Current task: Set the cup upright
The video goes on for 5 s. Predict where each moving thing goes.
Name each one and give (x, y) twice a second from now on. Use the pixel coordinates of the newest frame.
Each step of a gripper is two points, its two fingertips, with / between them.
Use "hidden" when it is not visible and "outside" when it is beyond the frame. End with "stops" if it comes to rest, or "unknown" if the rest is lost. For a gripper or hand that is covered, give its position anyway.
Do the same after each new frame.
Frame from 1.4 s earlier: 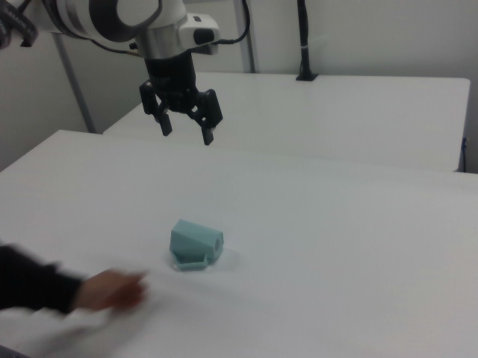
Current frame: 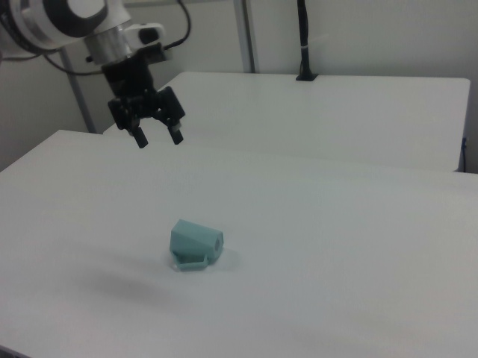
teal mug: (196, 243) (196, 243) (196, 243) (196, 243) (196, 243) (196, 243) (195, 242) (182, 229) (168, 216) (166, 207) (167, 202)
gripper: (178, 140)/(146, 144) (162, 160)/(140, 174) (159, 189)/(143, 207) (171, 211)/(157, 230) (185, 217)/(172, 237) (190, 228)/(183, 238) (195, 225)/(193, 229) (195, 225)/(193, 228) (175, 204)/(175, 205) (177, 191)/(176, 191) (187, 202)/(186, 202)

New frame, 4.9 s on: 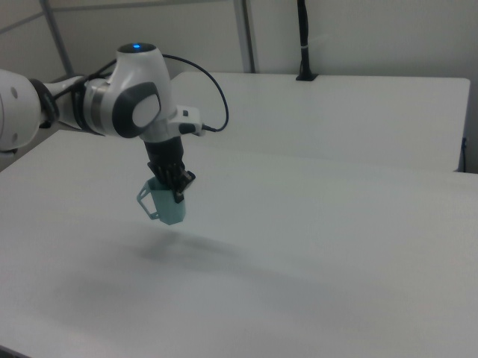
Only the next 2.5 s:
teal mug: (166, 201) (173, 207) (180, 213) (187, 220) stops
gripper: (181, 200)/(179, 199) (198, 219)/(197, 218) (202, 222)/(195, 217) (203, 226)/(185, 214) (205, 193)/(180, 176) (215, 168)/(183, 155)

